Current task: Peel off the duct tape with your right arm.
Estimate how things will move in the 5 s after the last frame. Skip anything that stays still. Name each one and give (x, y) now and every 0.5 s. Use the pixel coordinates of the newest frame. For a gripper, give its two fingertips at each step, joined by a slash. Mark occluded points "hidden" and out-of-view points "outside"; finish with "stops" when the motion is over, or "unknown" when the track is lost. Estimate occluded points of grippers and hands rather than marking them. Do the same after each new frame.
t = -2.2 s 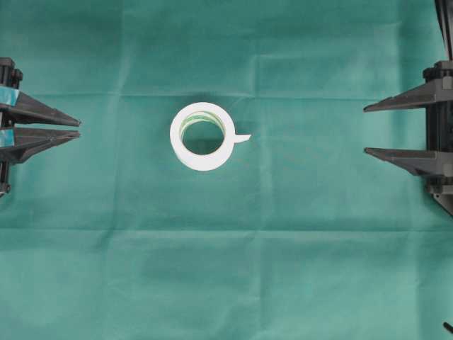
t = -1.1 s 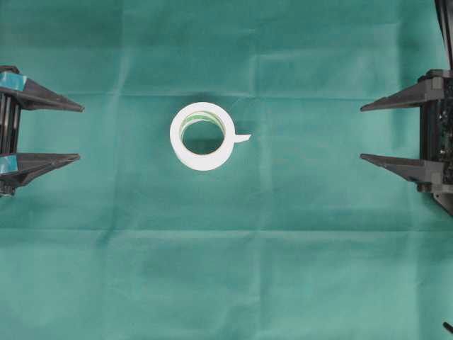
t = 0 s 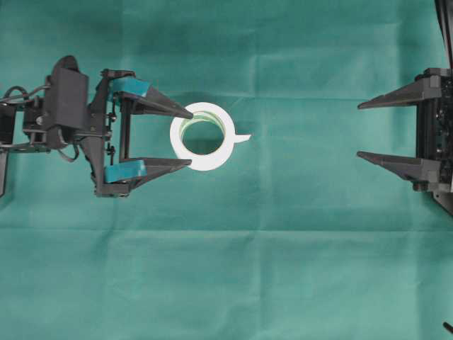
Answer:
white duct tape roll: (202, 136) (202, 136) (202, 136) (202, 136) (202, 136) (202, 136) (202, 136) (202, 136) (197, 137) (198, 131) (207, 118)
robot's left gripper: (193, 112)/(192, 171) (199, 120)/(197, 176) (203, 129)/(200, 181) (204, 137)/(201, 186) (208, 143)/(204, 190) (210, 146)/(207, 191) (212, 146)/(211, 190) (212, 147)/(211, 187) (205, 162)/(204, 172) (211, 154)/(210, 164) (221, 145)/(220, 157)
robot's right gripper: (361, 159)/(358, 108) (361, 159)/(358, 108) (360, 161)/(358, 110) (361, 161)/(359, 110) (361, 162)/(359, 112) (362, 163)/(359, 113) (362, 163)/(359, 114) (362, 164)/(359, 116) (362, 164)/(359, 116) (358, 166)/(355, 118) (338, 165)/(335, 116)

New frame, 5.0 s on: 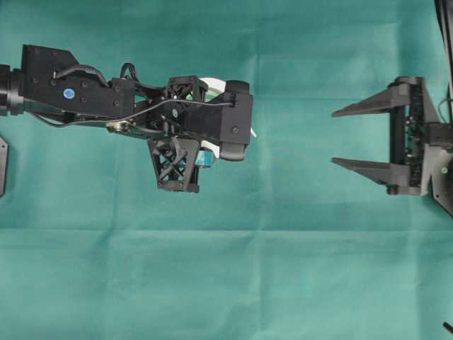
white duct tape roll: (207, 118) (206, 115) (205, 117) (205, 116) (205, 116) (205, 115) (205, 115) (207, 125) (219, 169) (231, 212) (241, 242)
robot's left gripper: (221, 145)/(220, 157) (222, 144)/(221, 155) (219, 145)/(218, 157) (220, 145)/(219, 157) (220, 145)/(219, 157) (220, 145)/(219, 157) (220, 145)/(219, 157) (220, 146)/(218, 157) (219, 180)/(216, 191) (216, 239)/(209, 250) (227, 280)/(218, 289)
robot's right gripper: (338, 165)/(335, 116) (284, 159)/(284, 111) (257, 150)/(259, 105) (247, 137)/(252, 94) (247, 127)/(252, 92) (249, 118)/(249, 116) (249, 121)/(249, 121) (249, 123)/(249, 123) (252, 120)/(252, 120) (251, 92)/(251, 92) (232, 80)/(232, 80)

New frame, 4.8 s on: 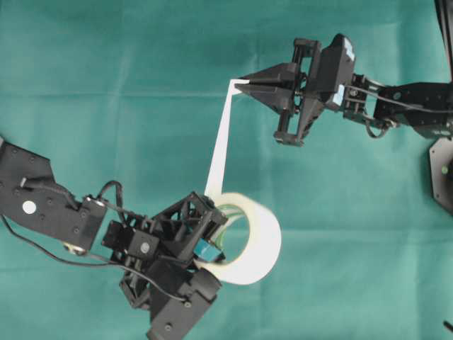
white duct tape roll: (239, 238) (245, 249) (252, 260) (255, 257) (252, 254) (252, 257) (236, 255) (219, 251) (200, 237) (182, 223) (166, 209)
robot's left gripper: (221, 269)/(213, 278) (229, 286)/(220, 295) (231, 295)/(222, 303) (233, 296)/(224, 303) (230, 295)/(222, 302) (232, 299)/(225, 307) (224, 300)/(216, 307) (195, 284)/(188, 293) (173, 256)/(166, 266) (160, 246)/(153, 256) (155, 238)/(148, 247)
robot's right gripper: (239, 82)/(239, 82) (231, 76)/(231, 76) (232, 74)/(232, 74) (232, 75)/(232, 75) (233, 77)/(233, 77) (233, 81)/(233, 81) (232, 81)/(232, 81) (235, 76)/(235, 76) (237, 69)/(237, 69) stops

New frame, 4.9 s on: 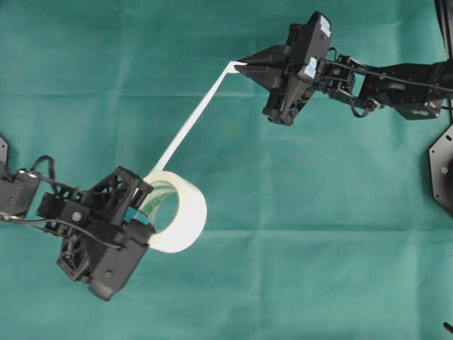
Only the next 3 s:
white duct tape roll: (168, 211) (161, 202) (156, 188) (147, 172) (145, 171) (141, 174) (141, 174)
robot's left gripper: (156, 239)/(150, 249) (150, 232)/(144, 241) (149, 216)/(144, 226) (140, 201)/(136, 210) (139, 199)/(135, 208) stops
robot's right gripper: (237, 67)/(237, 67) (238, 69)/(238, 69) (243, 75)/(243, 75) (244, 79)/(244, 79) (246, 80)/(246, 80) (253, 80)/(254, 77) (257, 78)/(259, 75)

